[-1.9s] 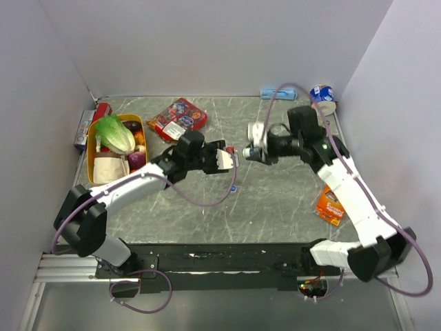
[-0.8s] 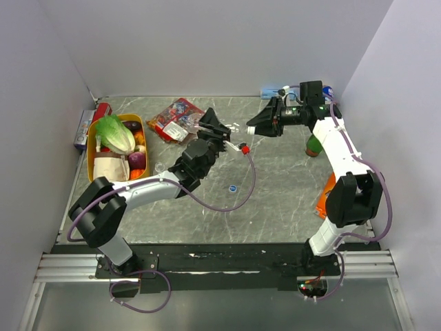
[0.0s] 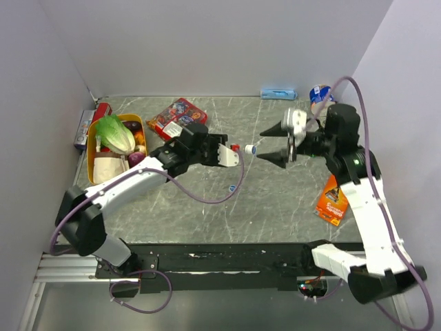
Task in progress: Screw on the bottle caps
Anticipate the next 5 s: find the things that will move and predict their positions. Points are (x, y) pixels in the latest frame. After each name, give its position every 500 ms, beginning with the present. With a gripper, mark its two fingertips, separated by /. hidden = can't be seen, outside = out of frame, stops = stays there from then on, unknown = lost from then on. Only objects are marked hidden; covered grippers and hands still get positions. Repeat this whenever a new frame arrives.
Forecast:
clear plastic bottle: (222, 152) (222, 153) (222, 153) (223, 153) (224, 151) (231, 149) (244, 150) (249, 152) (249, 153) (248, 147) (241, 140)
blue and white bottle cap: (250, 149) (251, 150) (251, 151) (251, 148) (251, 144) (254, 136) (263, 137) (267, 142) (264, 143) (251, 130) (234, 116)
robot's left gripper: (221, 140)/(221, 154) (224, 151)/(224, 165) (227, 150)/(227, 165) (227, 150)/(227, 165) (229, 149)/(231, 164) (216, 143)/(224, 166) (210, 143)/(219, 166) (209, 141)/(218, 164) (208, 139)/(218, 162) (207, 139)/(218, 161) (205, 133)/(218, 154)
robot's right gripper: (256, 152)/(259, 133) (253, 158)/(253, 145) (249, 159)/(249, 147) (248, 156)/(249, 147) (246, 150)/(249, 142) (253, 140)/(257, 133) (266, 139)/(270, 133) (269, 142)/(273, 137) (267, 144)/(272, 139) (264, 145)/(273, 136) (260, 143)/(270, 132)

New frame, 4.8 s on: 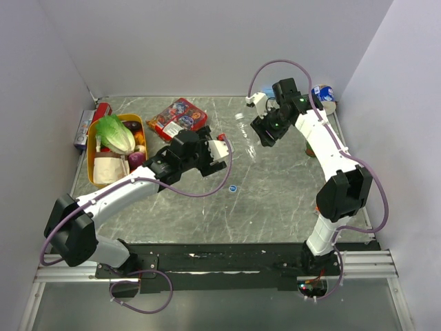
clear plastic bottle: (247, 140) (233, 139) (228, 140) (228, 140) (234, 129) (242, 115) (245, 116) (245, 117) (242, 117) (227, 128) (223, 124)
blue and white bottle cap: (239, 117) (228, 116) (219, 119) (214, 123) (219, 109) (231, 90) (237, 89) (236, 92) (233, 93) (234, 115) hidden
robot's left gripper: (207, 138)/(217, 161) (196, 108)/(216, 125) (180, 106)/(202, 120) (180, 112)/(202, 126) (196, 95)/(217, 95) (220, 98)/(232, 96) (216, 98)/(228, 96) (228, 94)/(238, 93) (234, 96)/(238, 97) (233, 119)/(239, 122) (230, 111)/(236, 114)
robot's right gripper: (264, 145)/(272, 135) (240, 134)/(253, 123) (222, 130)/(237, 121) (216, 139)/(227, 134) (234, 125)/(244, 114) (233, 127)/(244, 117) (238, 121)/(249, 113) (234, 127)/(244, 119) (232, 128)/(242, 118) (263, 132)/(281, 121) (266, 142)/(285, 132)

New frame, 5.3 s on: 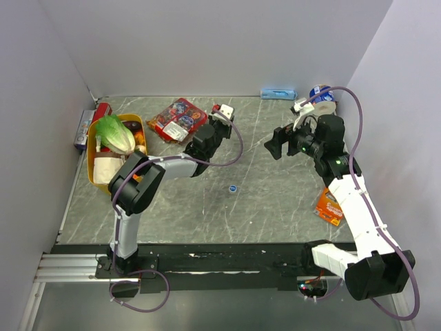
clear plastic bottle: hidden hidden hidden hidden hidden (162, 172) (162, 172) (162, 172) (172, 169) (183, 160) (192, 151)
robot's left gripper: (227, 114)/(234, 116) (225, 113)/(234, 117) (221, 112)/(235, 118) (216, 112)/(235, 120) (209, 120)/(230, 128) (166, 89)/(192, 95) (89, 97)/(120, 91) (84, 102)/(115, 95) (94, 98)/(124, 95) (162, 136)/(177, 153) (197, 149)/(205, 170)
robot's right gripper: (266, 143)/(285, 133) (265, 144)/(284, 134) (265, 144)/(284, 134) (264, 144)/(283, 134) (263, 142)/(281, 132) (228, 137)/(242, 120) (158, 166)/(165, 146) (148, 175)/(155, 158) (155, 167)/(159, 161) (203, 125)/(206, 119) (195, 131)/(197, 125)

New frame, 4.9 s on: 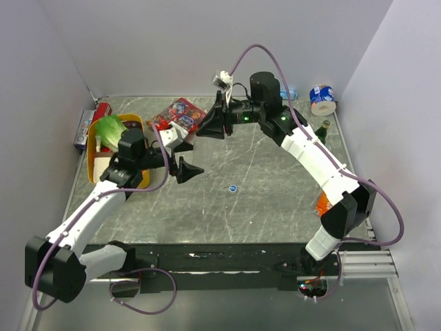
clear plastic bottle: (192, 151) (191, 150) (188, 147) (183, 144) (181, 142) (180, 141) (180, 142) (185, 152) (196, 172) (200, 176) (203, 179)
blue and white bottle cap: (233, 188) (233, 188) (233, 188) (233, 188) hidden hidden hidden hidden (238, 154) hidden hidden
robot's left gripper: (195, 148)/(203, 169) (203, 150)/(208, 166) (200, 150)/(205, 163) (183, 152)/(193, 162) (181, 152)/(191, 161) (180, 152)/(191, 160) (180, 153)/(191, 161) (182, 157)/(192, 166) (203, 178)/(206, 192) (205, 177)/(207, 192) (204, 181)/(207, 195)
robot's right gripper: (196, 133)/(197, 126) (192, 131)/(193, 124) (207, 130)/(212, 113) (241, 185)/(235, 172) (237, 190)/(228, 179) (237, 194)/(228, 184) (236, 194)/(229, 186) (237, 190)/(233, 185) (231, 148)/(228, 140) (224, 174)/(219, 167) (220, 174)/(216, 167)

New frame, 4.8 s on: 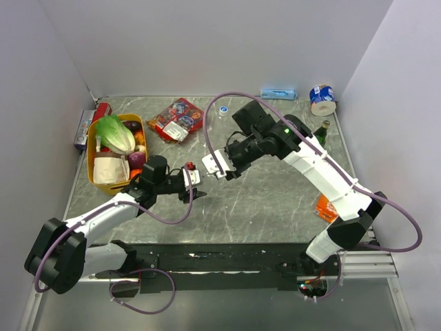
clear plastic bottle: (203, 179) (203, 179) (201, 178) (200, 177) (199, 175) (197, 173) (197, 171) (201, 172) (206, 174) stops
robot's left gripper: (204, 179)/(207, 193) (203, 179)/(207, 193) (202, 177)/(206, 191) (202, 175)/(206, 189) (196, 171)/(203, 183) (195, 169)/(202, 181) (198, 167)/(206, 180) (202, 171)/(208, 183) (208, 174)/(213, 188) (211, 177)/(213, 190) (211, 176)/(214, 190)
robot's right gripper: (221, 173)/(217, 166) (220, 173)/(216, 165) (222, 167)/(218, 160) (222, 164)/(218, 157) (216, 158)/(213, 150) (214, 157)/(212, 149) (215, 162)/(211, 150) (221, 166)/(216, 141) (239, 170)/(235, 149) (231, 169)/(224, 151) (231, 171)/(223, 155)

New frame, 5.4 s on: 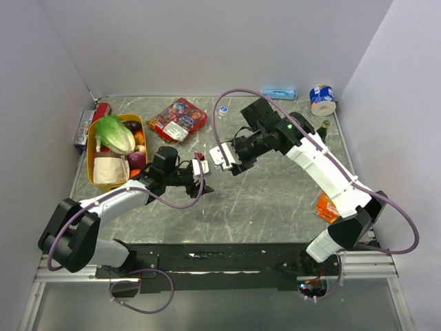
clear plastic bottle: (207, 177) (206, 174) (203, 168) (198, 159) (197, 157) (201, 161) (207, 168) (208, 170) (206, 167) (203, 156) (208, 151)
blue and white bottle cap: hidden (220, 161) (217, 151) (209, 142) (207, 140) hidden (224, 155) hidden hidden (218, 143) (227, 138)
robot's left gripper: (211, 176)/(214, 190) (210, 173)/(213, 187) (205, 167)/(211, 180) (195, 159)/(205, 169) (191, 158)/(201, 168) (194, 159)/(204, 170) (207, 165)/(208, 179) (208, 170)/(208, 184) (208, 170)/(209, 184) (192, 151)/(201, 163) (196, 143)/(205, 155)
robot's right gripper: (229, 170)/(223, 158) (225, 164)/(221, 156) (219, 156)/(218, 148) (210, 143)/(213, 138) (207, 141)/(211, 137) (224, 149)/(234, 136) (236, 166)/(231, 144) (231, 176)/(222, 160) (229, 168)/(225, 160) (218, 145)/(221, 141) (217, 139)/(227, 135)

